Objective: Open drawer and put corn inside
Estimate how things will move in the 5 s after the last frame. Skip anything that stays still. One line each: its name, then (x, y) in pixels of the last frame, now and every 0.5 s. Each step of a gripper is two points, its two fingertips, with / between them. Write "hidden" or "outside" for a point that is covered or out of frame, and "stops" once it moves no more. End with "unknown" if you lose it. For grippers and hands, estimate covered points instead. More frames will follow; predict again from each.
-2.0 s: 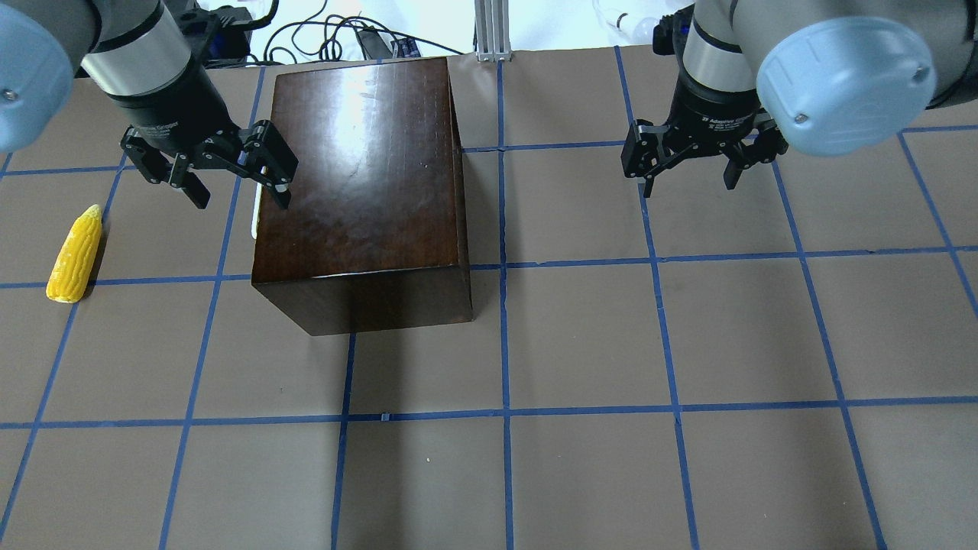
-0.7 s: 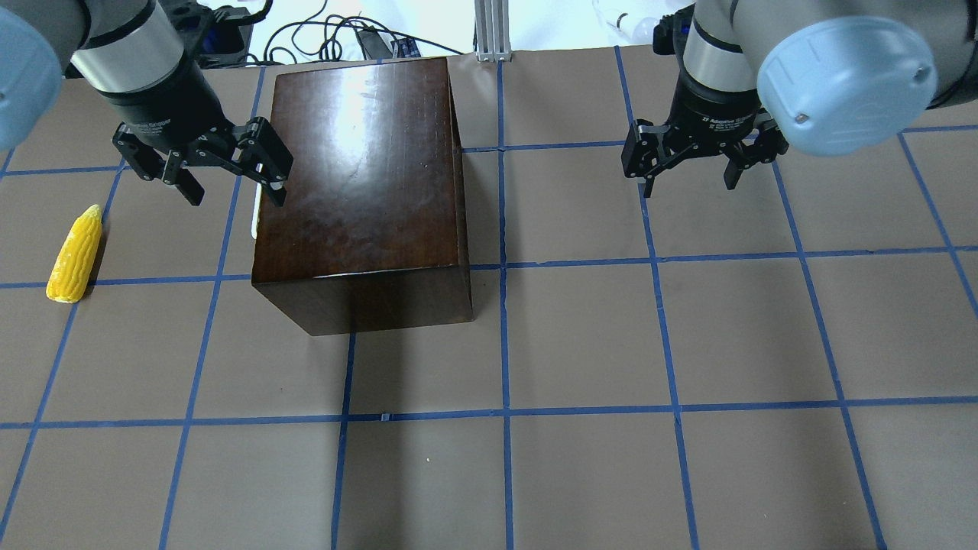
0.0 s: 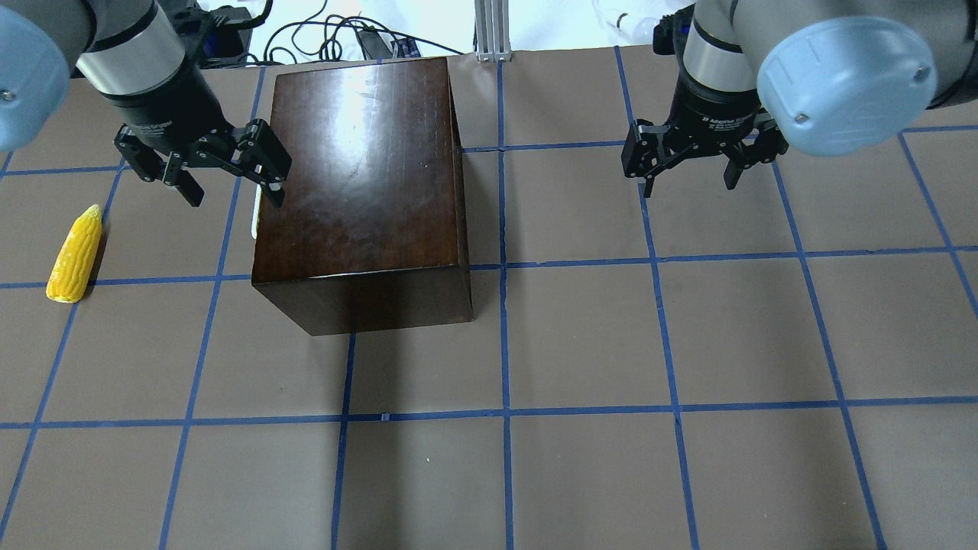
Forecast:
robot's left gripper: (204, 201)/(278, 202) (201, 200)/(275, 200) (194, 195)/(270, 196) (193, 196)/(270, 196) (171, 189)/(247, 184) (110, 176)/(183, 167) (104, 172)/(165, 162) (153, 173)/(203, 164) (185, 177)/(229, 171) (212, 191)/(252, 182) (227, 198)/(265, 187)

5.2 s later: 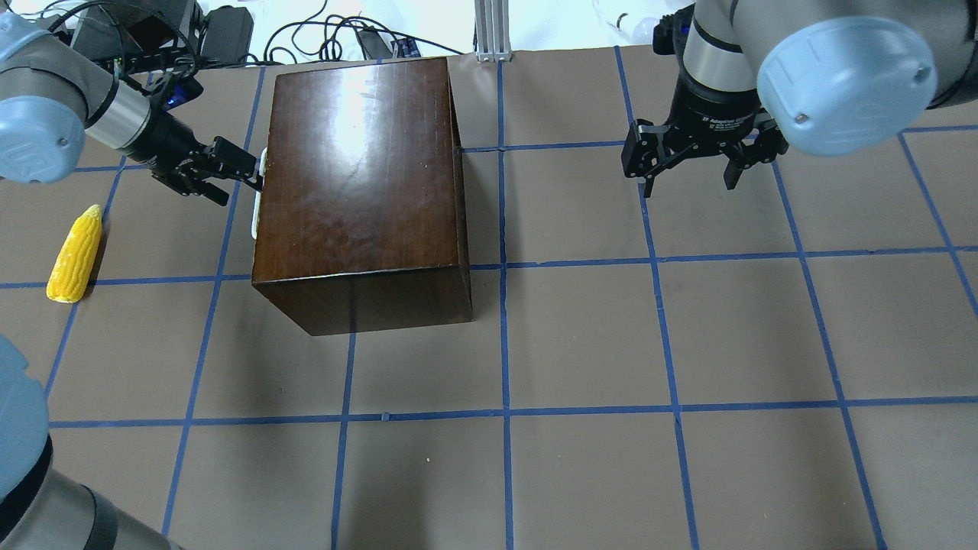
wooden drawer with white handle: (342, 192) (342, 192) (342, 192) (342, 192) (340, 192) (337, 193) (333, 194) (328, 194) (323, 194) (311, 195) (301, 196)
robot's left gripper: (229, 200)/(267, 189) (237, 204)/(274, 193) (239, 207)/(277, 196) (238, 210)/(275, 199) (234, 209)/(271, 198) (229, 208)/(267, 199) (225, 208)/(262, 201) (221, 207)/(260, 201) (216, 204)/(253, 198) (204, 207)/(242, 202) (193, 208)/(231, 203)

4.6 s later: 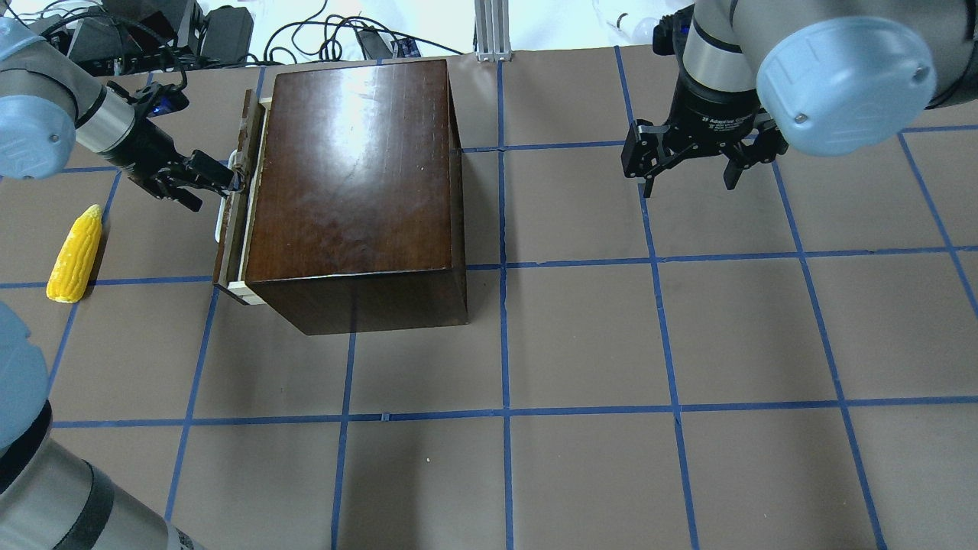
wooden drawer with white handle: (309, 196) (299, 196) (289, 197) (278, 197) (267, 197) (262, 196) (256, 196) (252, 196) stops
robot's left gripper: (201, 207)/(240, 202) (192, 208)/(230, 203) (181, 211)/(219, 208) (168, 207)/(206, 205) (159, 205)/(196, 203) (149, 203)/(186, 203) (146, 202)/(184, 201) (144, 203)/(181, 202) (137, 204)/(175, 204) (118, 194)/(158, 193) (43, 197)/(88, 196)

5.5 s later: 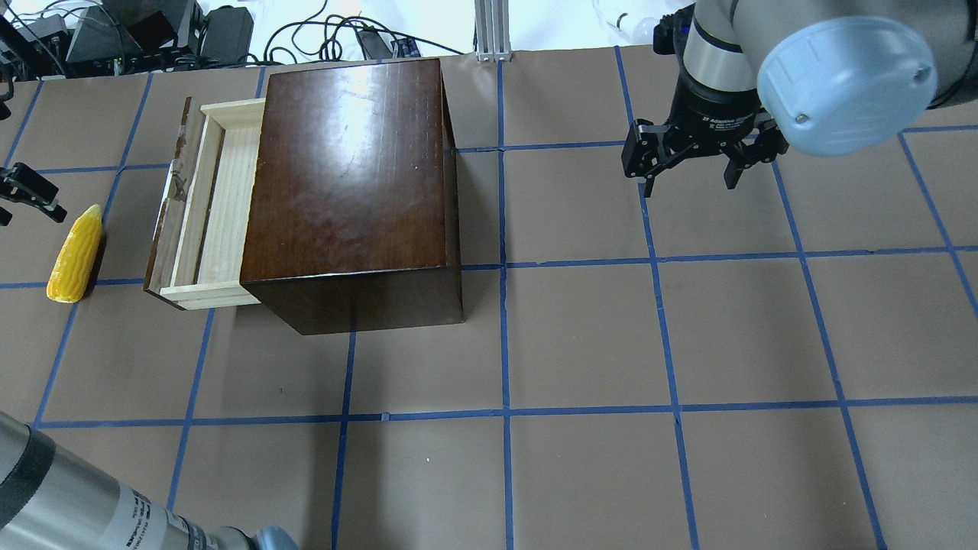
yellow corn cob: (75, 255) (75, 255) (75, 255) (64, 239) (54, 222) (53, 190) (67, 135) (135, 117) (187, 145) (223, 168) (233, 182)
robot's left gripper: (10, 221)/(61, 218) (28, 241)/(78, 237) (43, 249)/(92, 246) (59, 254)/(96, 252) (60, 238)/(74, 238) (40, 179)/(54, 179) (67, 131)/(82, 131) (141, 114)/(156, 111) (211, 150)/(226, 147) (221, 167)/(236, 164) (232, 181)/(246, 177)

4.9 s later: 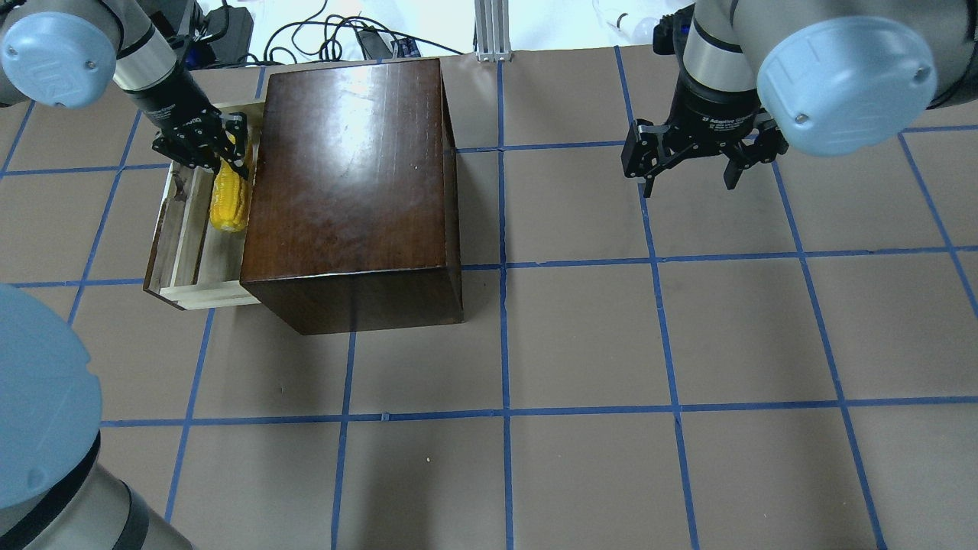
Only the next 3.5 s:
robot's left gripper: (231, 180)/(245, 176) (212, 176)/(258, 166) (194, 158)/(250, 146) (171, 129)/(234, 117) (234, 129)/(304, 128) (259, 165)/(330, 167) (240, 181)/(312, 180) (233, 186)/(306, 185)

